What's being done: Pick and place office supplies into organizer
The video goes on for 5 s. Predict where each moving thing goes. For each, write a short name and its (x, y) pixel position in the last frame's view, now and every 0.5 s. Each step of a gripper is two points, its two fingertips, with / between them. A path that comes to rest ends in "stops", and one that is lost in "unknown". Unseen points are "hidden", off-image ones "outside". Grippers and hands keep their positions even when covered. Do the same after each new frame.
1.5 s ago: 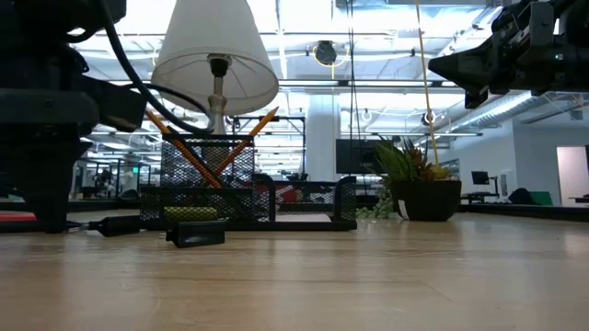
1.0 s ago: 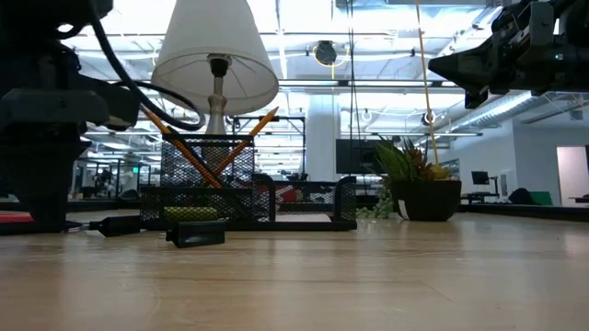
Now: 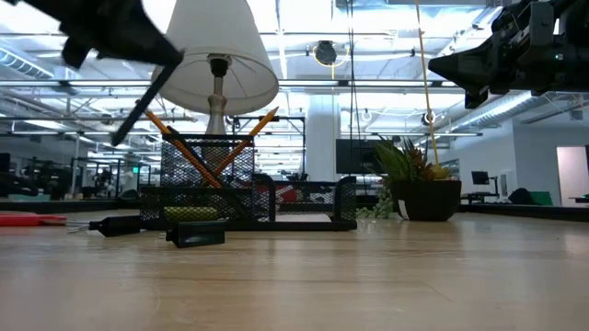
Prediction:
black pen: (147, 97) (187, 110) (227, 123) (220, 143) (213, 163) (210, 171) stops
black binder clip: (195, 234) (195, 234) (195, 234) (195, 234) (195, 234) (195, 234) (195, 234) (195, 234) (195, 234) (197, 233) (207, 226)
robot's left gripper: (179, 61)/(182, 59) (213, 41)/(216, 39) (239, 84)/(243, 82) (226, 68)/(233, 64) (203, 51)/(209, 46) (179, 105)/(177, 78) (216, 97)/(177, 88) (240, 146)/(174, 144) (241, 195)/(168, 210) (236, 228)/(180, 245) (237, 228)/(210, 238)

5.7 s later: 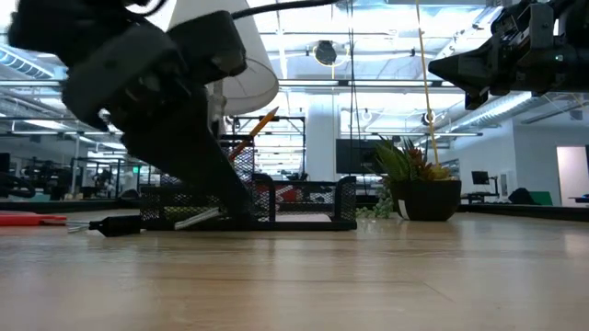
black binder clip: (221, 215) (258, 226) (294, 237) (302, 239) (302, 239) (302, 239) (302, 239) (292, 239) (278, 239) stops
robot's left gripper: (249, 200)/(247, 201) (228, 136)/(231, 125) (241, 141)/(233, 127) (296, 198)/(262, 188) (334, 213)/(301, 216) (346, 233)/(324, 245) (326, 249)/(308, 265) (322, 250)/(315, 260) (311, 193)/(310, 194) (300, 182)/(290, 187) (312, 207)/(285, 213)

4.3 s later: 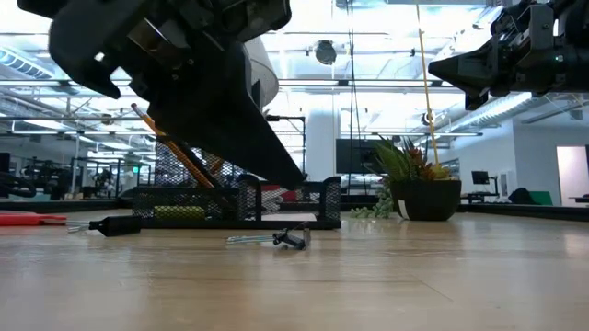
black binder clip: (277, 239) (277, 239) (277, 239) (277, 239) (277, 239) (276, 239) (276, 239) (276, 238) (271, 238) (237, 204) (219, 134)
robot's left gripper: (299, 179)/(298, 180) (308, 198)/(282, 201) (310, 237)/(287, 251) (305, 237)/(295, 247) (299, 228)/(292, 238) (294, 206)/(286, 212) (303, 233)/(289, 248) (300, 237)/(294, 244) (290, 238)/(286, 247) (263, 199)/(262, 203) (242, 137)/(251, 128)

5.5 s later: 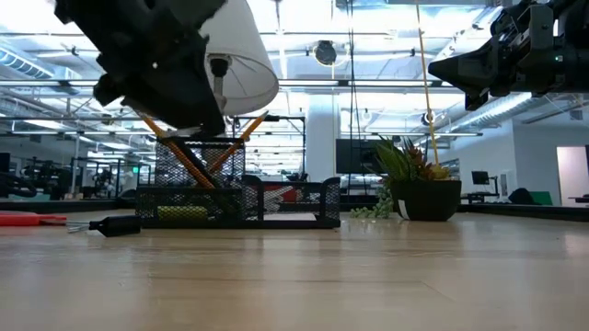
black pen: (203, 172) (203, 172) (206, 172) (217, 170) stops
black binder clip: (198, 130) (203, 164) (210, 193) (219, 201) stops
black mesh desk organizer: (230, 189) (230, 189) (233, 189) (249, 189) stops
robot's left gripper: (207, 134)/(222, 128) (200, 153)/(218, 148) (194, 158)/(220, 151) (221, 95)/(210, 84) outside outside (146, 141)/(97, 147) (112, 159)/(63, 153) (130, 181)/(88, 179) (142, 208)/(101, 211) (140, 230)/(97, 236)

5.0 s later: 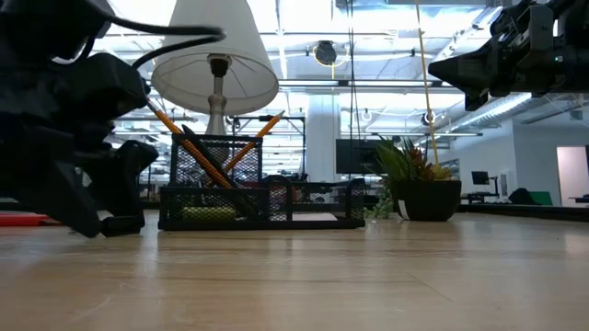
black binder clip: (112, 225) (114, 225) (113, 225) (111, 225) (111, 225) (104, 220) (120, 187) (162, 156) (202, 218) (210, 234) (210, 234)
robot's left gripper: (140, 230)/(97, 236) (144, 237)/(110, 243) (142, 238)/(111, 244) (141, 237)/(112, 243) (142, 236)/(114, 242) (145, 229)/(121, 230) (157, 193)/(135, 185) (199, 146)/(188, 132) (217, 143)/(217, 136) (232, 167)/(226, 151) (234, 215)/(245, 217)

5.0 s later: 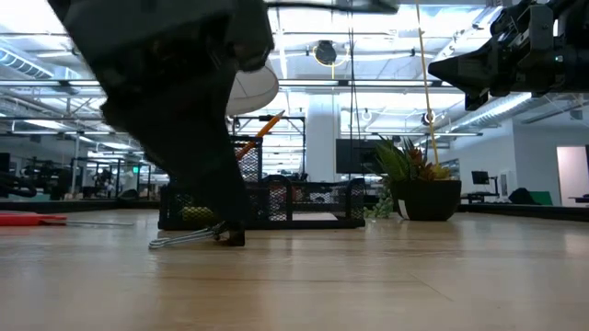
black binder clip: (210, 234) (214, 236) (215, 236) (214, 235) (217, 209) (220, 182) (225, 165) (237, 188) (249, 211) (256, 225) (256, 225)
robot's left gripper: (234, 215)/(245, 217) (236, 220)/(237, 228) (238, 204)/(244, 213) (230, 223)/(246, 229) (226, 238)/(241, 242) (224, 229)/(236, 228) (242, 151)/(258, 142) (238, 178)/(259, 170) (236, 181)/(263, 170) (246, 153)/(268, 140) (228, 221)/(251, 214)

